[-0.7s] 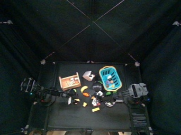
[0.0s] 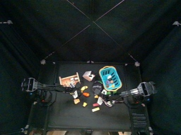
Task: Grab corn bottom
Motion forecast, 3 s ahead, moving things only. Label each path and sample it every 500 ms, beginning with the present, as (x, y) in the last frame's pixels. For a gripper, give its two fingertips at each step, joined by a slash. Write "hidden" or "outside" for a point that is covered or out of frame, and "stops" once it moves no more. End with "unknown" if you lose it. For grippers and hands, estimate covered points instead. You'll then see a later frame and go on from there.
left gripper: (81, 94)/(83, 91) (80, 102)/(81, 99) (81, 103)/(83, 97) (83, 104)/(85, 97) (85, 106)/(85, 99) (85, 106)/(86, 101) (85, 105)/(85, 102)
right gripper: (95, 98)/(95, 96) (97, 97)/(98, 95) (98, 97)/(99, 95) stops

